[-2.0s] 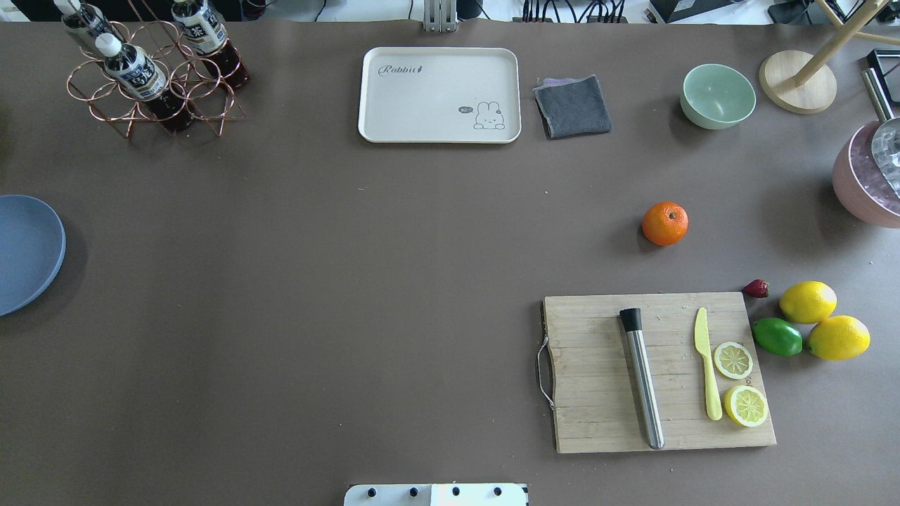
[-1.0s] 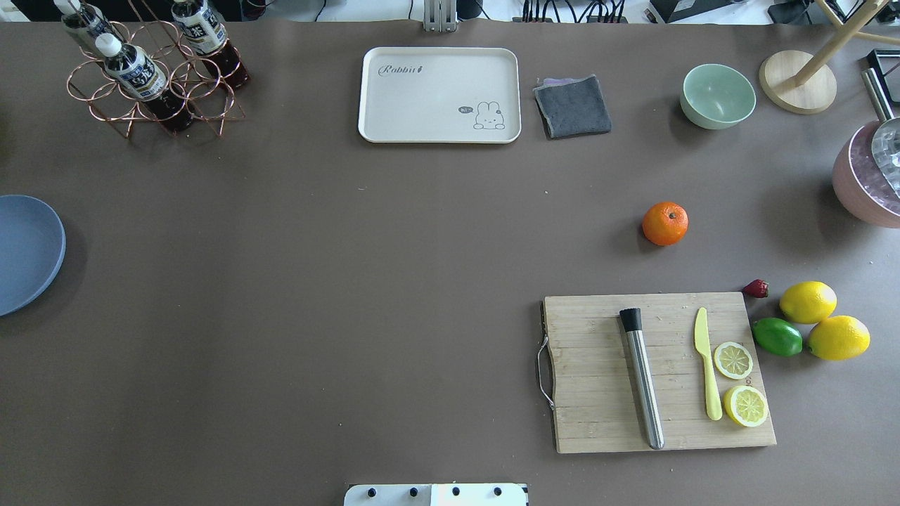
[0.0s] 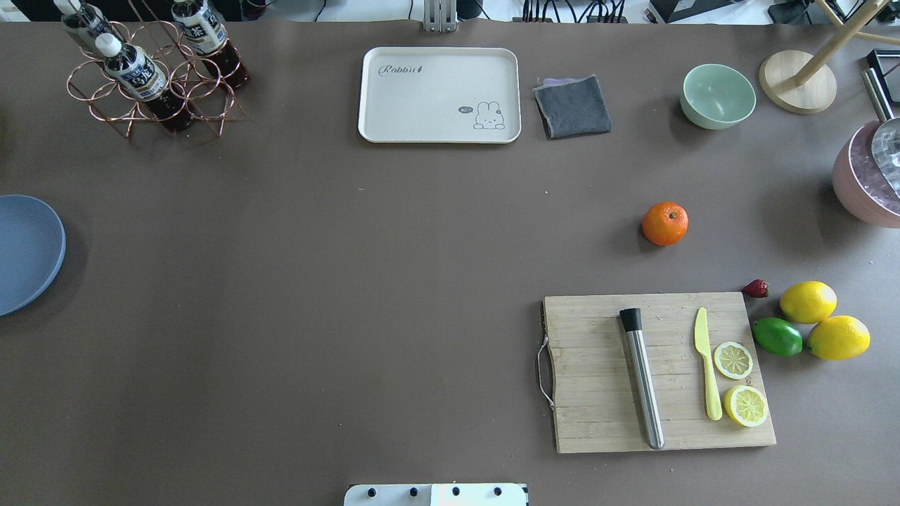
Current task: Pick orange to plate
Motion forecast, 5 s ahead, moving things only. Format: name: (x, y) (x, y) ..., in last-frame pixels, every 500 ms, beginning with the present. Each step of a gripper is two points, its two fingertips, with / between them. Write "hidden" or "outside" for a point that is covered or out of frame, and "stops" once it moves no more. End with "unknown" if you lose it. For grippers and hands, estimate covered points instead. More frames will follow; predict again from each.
blue plate: (0, 256) (0, 256) (0, 256) (0, 256) (0, 256) (0, 256) (54, 232) (120, 202) (203, 197) (304, 217) (404, 237)
left gripper: outside outside outside outside outside outside outside (89, 197)/(82, 201) (141, 203)/(134, 208) (245, 215)/(238, 221) (348, 227)/(341, 234)

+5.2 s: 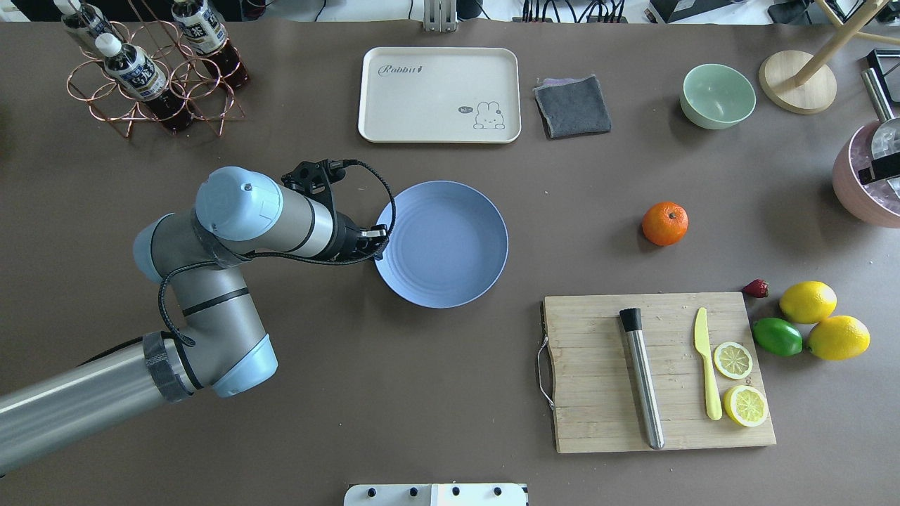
orange: (665, 224) (665, 224) (665, 224) (665, 224) (665, 224) (665, 224) (659, 224) (603, 230) (525, 238) (446, 246) (431, 249)
left gripper: (387, 232)/(380, 239) (333, 195)/(298, 208) (235, 156)/(183, 173) (41, 119)/(0, 132) outside outside outside outside outside outside outside
right gripper: (861, 179)/(899, 176) (787, 174)/(836, 172) (711, 174)/(767, 172) (638, 186)/(695, 184) (640, 202)/(695, 199) (640, 221)/(694, 217) (634, 232)/(683, 226) (580, 237)/(626, 231) (501, 243)/(547, 239) (422, 249)/(469, 247) (406, 251)/(455, 250)

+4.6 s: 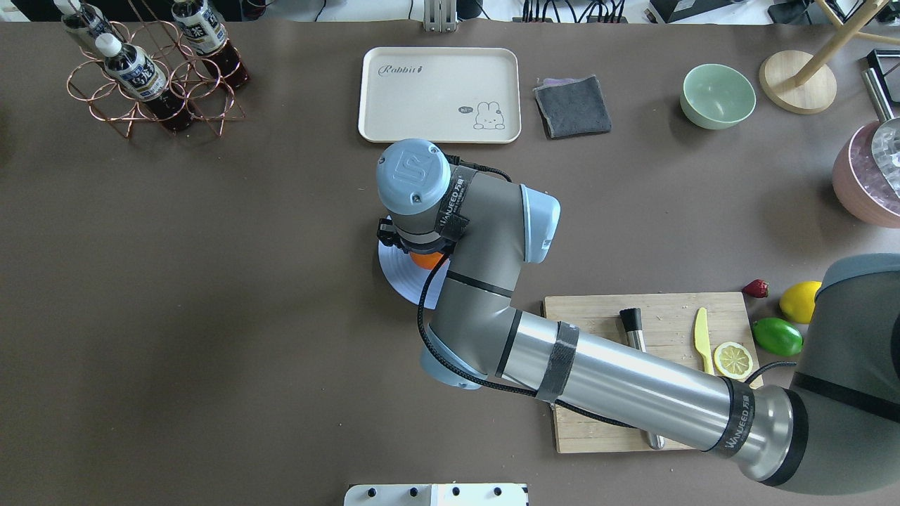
right gripper: (405, 250)/(451, 249) (407, 251)/(456, 250) (407, 241)/(461, 242) (448, 198)/(507, 199) (593, 156)/(652, 152) (751, 150)/(807, 136) outside outside outside outside outside

